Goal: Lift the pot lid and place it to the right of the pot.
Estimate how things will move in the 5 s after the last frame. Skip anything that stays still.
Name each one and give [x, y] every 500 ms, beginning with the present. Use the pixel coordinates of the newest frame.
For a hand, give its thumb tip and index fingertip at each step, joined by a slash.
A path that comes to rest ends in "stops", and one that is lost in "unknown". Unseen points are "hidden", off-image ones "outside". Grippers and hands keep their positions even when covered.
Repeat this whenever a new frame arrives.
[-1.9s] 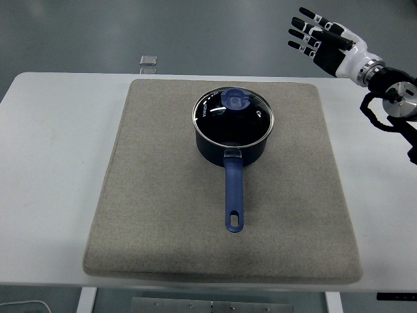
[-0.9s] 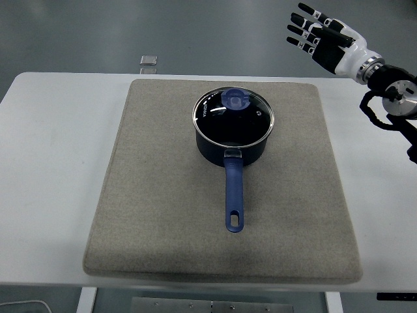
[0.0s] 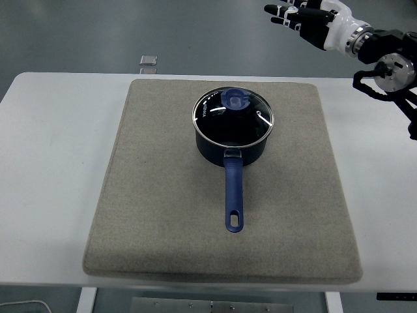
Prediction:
black and white robot hand: [265, 8]/[273, 0] [242, 38]/[245, 2] [244, 73]/[233, 30] [249, 94]/[226, 52] [245, 110]/[212, 76] [246, 114]/[211, 84] [248, 114]/[217, 91] [248, 114]/[219, 94] [248, 114]/[220, 94] [250, 113]/[222, 94] [251, 112]/[223, 93]

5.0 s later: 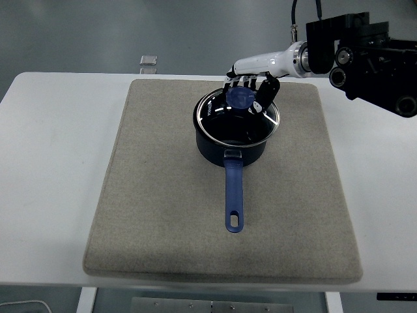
glass pot lid with blue knob: [238, 116] [242, 111] [257, 100] [280, 92] [303, 94] [314, 106] [304, 120] [298, 125] stops
black and white robot hand: [251, 112]/[223, 93] [256, 106]/[228, 88] [269, 95]/[243, 77] [289, 88]/[269, 68] [310, 90]/[295, 70] [320, 103]/[307, 83] [308, 118]/[296, 99] [300, 124]/[288, 104] [305, 119]/[291, 89] [294, 96]/[285, 60] [278, 68]/[281, 37]

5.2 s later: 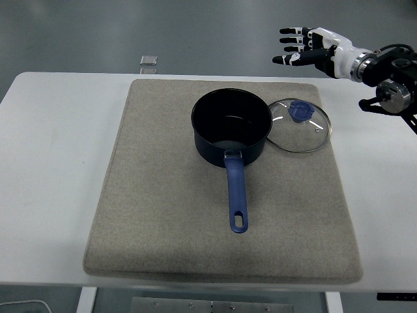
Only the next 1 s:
black and white robot hand: [274, 60]/[281, 31] [266, 49]/[274, 32] [272, 38]/[280, 28]

